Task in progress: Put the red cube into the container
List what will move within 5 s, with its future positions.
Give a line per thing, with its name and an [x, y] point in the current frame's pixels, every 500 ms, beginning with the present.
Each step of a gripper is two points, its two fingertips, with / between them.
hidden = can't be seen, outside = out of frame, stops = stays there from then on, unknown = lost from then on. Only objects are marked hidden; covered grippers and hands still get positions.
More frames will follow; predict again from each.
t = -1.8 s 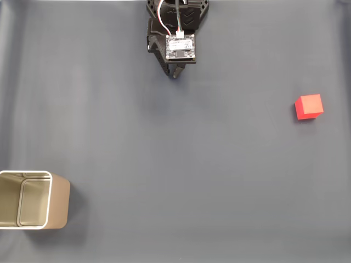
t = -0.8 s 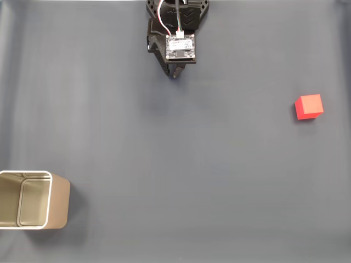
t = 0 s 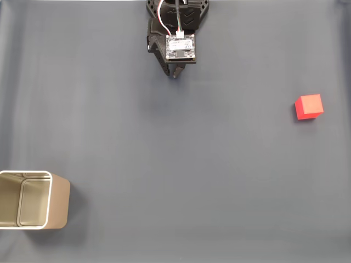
red cube: [309, 107] [309, 107] [309, 107] [309, 107] [309, 107] [309, 107] [309, 107] [309, 107] [309, 107] [292, 115] [263, 127]
gripper: [170, 68]/[170, 68] [170, 68]/[170, 68] [167, 92]/[167, 92] [182, 99]/[182, 99] [235, 90]/[237, 90] [278, 93]/[308, 90] [295, 97]/[338, 92] [298, 106]/[340, 102] [295, 106]/[336, 104] [296, 107]/[312, 106] [288, 104]/[301, 103]

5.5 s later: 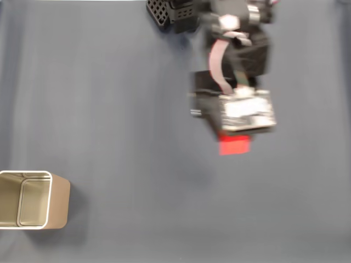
red cube: [234, 140] [119, 150] [45, 169] [20, 183] [11, 188] [14, 191] [38, 199] [46, 199] stops
gripper: [223, 139]/[239, 138] [100, 150]/[116, 155] [36, 166]/[50, 175] [1, 179]/[13, 189] [2, 181]/[13, 191] [2, 183]/[13, 193] [0, 183]/[28, 211] [0, 181]/[39, 219] [0, 183]/[32, 214] [53, 182]/[53, 183] [153, 140]/[153, 140]

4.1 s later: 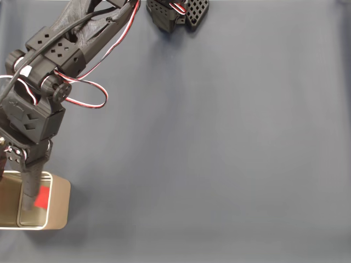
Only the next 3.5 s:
gripper: outside/[23, 206] [76, 178]/[76, 178] [160, 128]/[160, 128] [164, 97]/[164, 97] [169, 72]/[169, 72] [169, 68]/[169, 68] stops

